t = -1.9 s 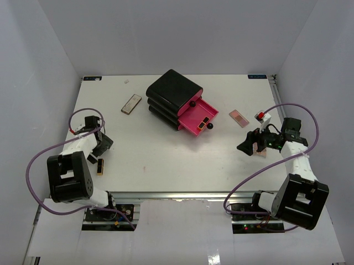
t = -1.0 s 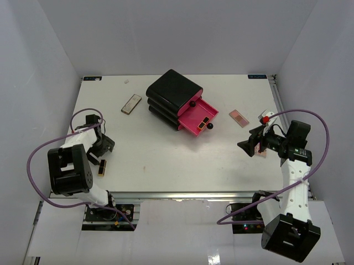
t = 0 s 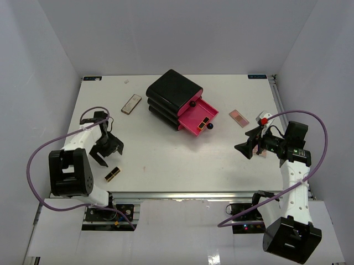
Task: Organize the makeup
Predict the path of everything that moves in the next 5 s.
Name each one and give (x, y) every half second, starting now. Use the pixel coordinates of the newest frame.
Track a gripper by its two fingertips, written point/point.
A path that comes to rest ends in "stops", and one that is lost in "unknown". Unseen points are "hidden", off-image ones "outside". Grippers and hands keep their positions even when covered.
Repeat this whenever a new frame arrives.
black and gold lipstick: (112, 174) (112, 174) (112, 174) (112, 174) (112, 169) (117, 156) (157, 131) (193, 118) hidden hidden hidden
robot's left gripper: (107, 166)/(120, 154) (113, 170)/(115, 153) (117, 180)/(114, 164) (118, 181)/(114, 166) (114, 172)/(113, 167) (118, 159)/(119, 154) (164, 132)/(168, 131) (195, 112)/(199, 115) (193, 112)/(200, 119) (195, 113)/(205, 121) (218, 129)/(219, 130)
robot's right gripper: (235, 145)/(245, 133) (234, 146)/(245, 133) (234, 146)/(245, 133) (234, 146)/(245, 133) (234, 146)/(245, 134) (234, 146)/(245, 134) (235, 147)/(245, 136) (235, 146)/(246, 136) (236, 146)/(247, 136) (236, 146)/(248, 136) (244, 142)/(257, 134)

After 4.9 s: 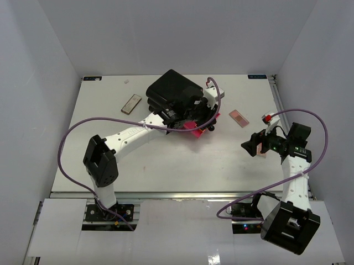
black and gold lipstick: hidden hidden (202, 123) (196, 115) hidden hidden hidden hidden hidden hidden hidden
black and gold lipstick: (204, 125) hidden (206, 125) (200, 117) hidden hidden hidden hidden hidden hidden hidden
pink drawer with black knob: (199, 118) (199, 118) (199, 118) (195, 112) (190, 109) stops
robot's left gripper: (213, 120)/(216, 122) (215, 142)/(216, 143) (208, 139)/(211, 143) (203, 122)/(212, 135) (191, 109)/(202, 121) (194, 112)/(206, 125) (167, 102)/(182, 111) (133, 119)/(150, 122) (128, 117)/(146, 119) stops
robot's right gripper: (241, 144)/(254, 135) (244, 142)/(258, 135) (244, 142)/(258, 135) (244, 142)/(258, 135) (244, 142)/(258, 135) (244, 142)/(257, 134) (229, 146)/(238, 136) (200, 121)/(207, 119) (193, 114)/(200, 115) (190, 114)/(194, 116) (189, 115)/(191, 116)

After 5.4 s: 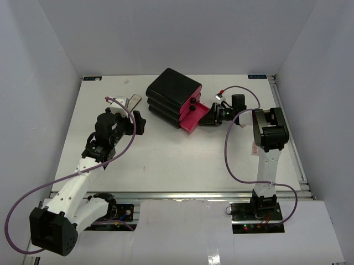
long beige makeup palette: (131, 104) (131, 104) (131, 104) (131, 104) (131, 104) (130, 104) (129, 104) (129, 104) (125, 104) (121, 109) (118, 110)
robot's left gripper: (127, 117)/(145, 120) (127, 118)/(145, 120) (126, 120)/(142, 121) (126, 110)/(141, 110) (125, 104)/(140, 107) (123, 102)/(137, 105) (123, 101)/(137, 104) (121, 100)/(135, 103) (123, 101)/(133, 103) (116, 105)/(126, 105) (113, 110)/(123, 109)
robot's right gripper: (199, 122)/(201, 123) (204, 126)/(206, 127) (208, 124)/(214, 124) (218, 140)/(222, 129) (220, 145)/(225, 131) (220, 145)/(225, 131) (220, 145)/(225, 131) (222, 144)/(227, 130) (222, 143)/(228, 130) (223, 143)/(229, 129) (225, 141)/(231, 128)

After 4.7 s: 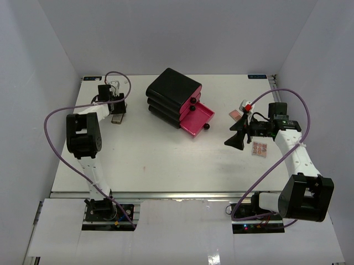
long beige makeup palette: (119, 113) (118, 109) (155, 111) (199, 119) (202, 119) hidden hidden hidden (197, 121) stops
robot's left gripper: (115, 111)/(125, 110) (113, 107)/(123, 105) (154, 108)/(164, 110) (197, 113)/(207, 119) (202, 112)/(211, 119) (198, 112)/(206, 120) (196, 111)/(207, 121) (201, 109)/(213, 120) (169, 111)/(184, 123) (157, 120)/(172, 132) (155, 118)/(171, 130)
robot's right gripper: (224, 142)/(230, 129) (226, 141)/(231, 128) (227, 141)/(233, 128) (229, 140)/(235, 127) (229, 140)/(236, 127) (229, 140)/(236, 127) (230, 139)/(236, 127) (231, 140)/(238, 129) (244, 140)/(258, 133) (251, 148)/(263, 139) (239, 133)/(250, 124)

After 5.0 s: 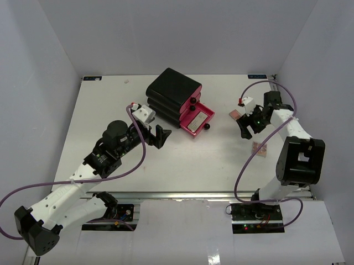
pink rectangular blush palette: (239, 118) (239, 118) (239, 118) (239, 118) (238, 120) (224, 121) hidden hidden hidden hidden (197, 116)
robot's left gripper: (155, 118)/(171, 130) (152, 117)/(169, 129) (151, 118)/(168, 129) (150, 118)/(167, 128) (150, 118)/(166, 128) (148, 116)/(164, 126) (137, 113)/(155, 121) (135, 112)/(153, 120) (135, 112)/(153, 120) (136, 112)/(154, 120) (139, 113)/(156, 122)
robot's right gripper: (241, 137)/(253, 127) (235, 123)/(247, 114) (230, 119)/(242, 111) (232, 121)/(245, 113) (234, 121)/(240, 118) (221, 124)/(225, 116) (206, 120)/(204, 110) (201, 121)/(197, 113) (202, 124)/(196, 112) (209, 125)/(208, 109) (248, 141)/(257, 127)

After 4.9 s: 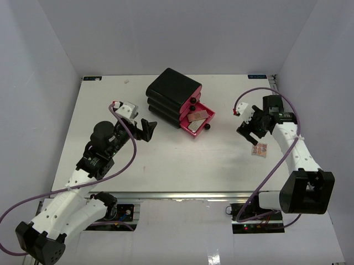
square eyeshadow palette: (259, 149) (259, 149) (259, 149) (261, 146) (260, 145) (260, 145) (260, 144) (258, 141) (237, 129) (208, 117) (203, 114)
robot's right gripper: (247, 140)/(256, 125) (251, 154)/(259, 140) (258, 161)/(260, 146) (259, 156)/(263, 141) (259, 151)/(265, 136) (257, 151)/(263, 138) (256, 151)/(262, 138) (254, 150)/(259, 140) (231, 138)/(236, 126) (198, 120)/(203, 109) (195, 116)/(201, 106)

